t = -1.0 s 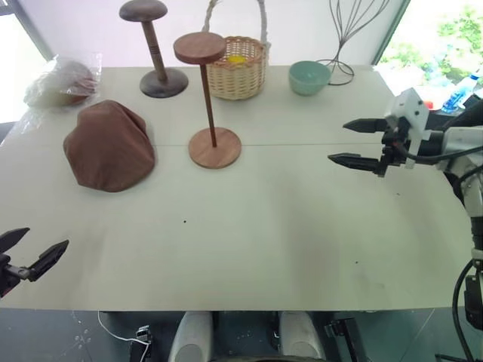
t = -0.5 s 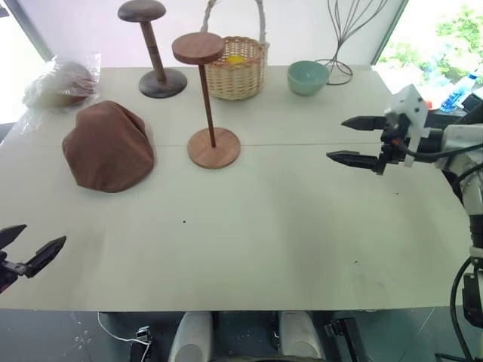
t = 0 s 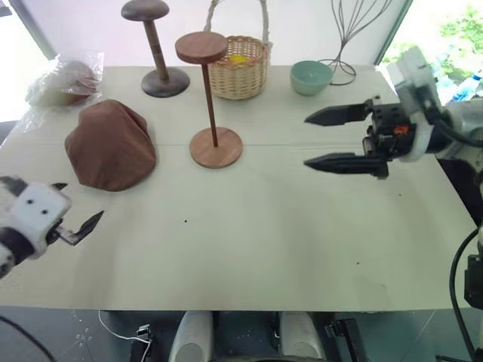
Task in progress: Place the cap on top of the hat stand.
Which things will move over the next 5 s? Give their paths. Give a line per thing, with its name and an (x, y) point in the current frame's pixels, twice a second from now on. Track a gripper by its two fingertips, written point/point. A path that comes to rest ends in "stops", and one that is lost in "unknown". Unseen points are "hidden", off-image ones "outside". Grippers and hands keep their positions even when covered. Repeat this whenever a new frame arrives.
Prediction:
brown flat cap: (109, 146) (109, 146) (113, 143) (103, 141) (103, 136) hidden hidden (203, 56) (205, 76) (201, 76) (199, 75)
left gripper: (68, 184)/(104, 210) (112, 161)/(140, 188) (125, 148)/(149, 176) (96, 146)/(121, 173) (98, 149)/(105, 155) (104, 86)/(110, 92) (113, 9)/(119, 15) (172, 51)/(170, 57) (156, 69)/(180, 113) (110, 110)/(135, 145) (97, 107)/(107, 139)
right gripper: (303, 121)/(303, 162) (297, 128)/(300, 176) (303, 114)/(299, 161) (306, 107)/(299, 152) (309, 104)/(300, 149) (333, 85)/(319, 127) (361, 60)/(342, 100) (364, 54)/(342, 94) (354, 55)/(333, 97) (306, 91)/(287, 142) (248, 86)/(229, 135)

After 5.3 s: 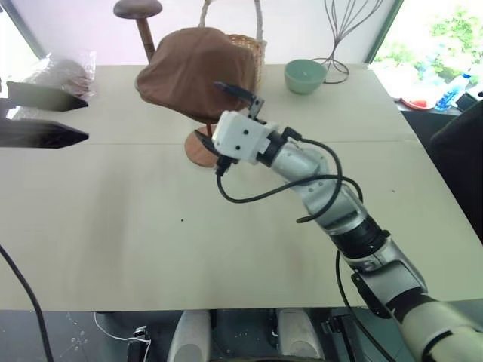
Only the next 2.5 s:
brown flat cap: (198, 75) (194, 70) (187, 68) (181, 72) (184, 74) (180, 75)
left gripper: (89, 105)/(90, 136) (91, 104)/(93, 134) (93, 101)/(96, 132) (94, 96)/(100, 127) (93, 98)/(100, 127) (76, 109)/(82, 137)
right gripper: (214, 83)/(194, 130) (211, 84)/(204, 110) (206, 87)/(207, 99) (205, 89)/(202, 111) (257, 95)/(246, 131) (349, 74)/(340, 112)

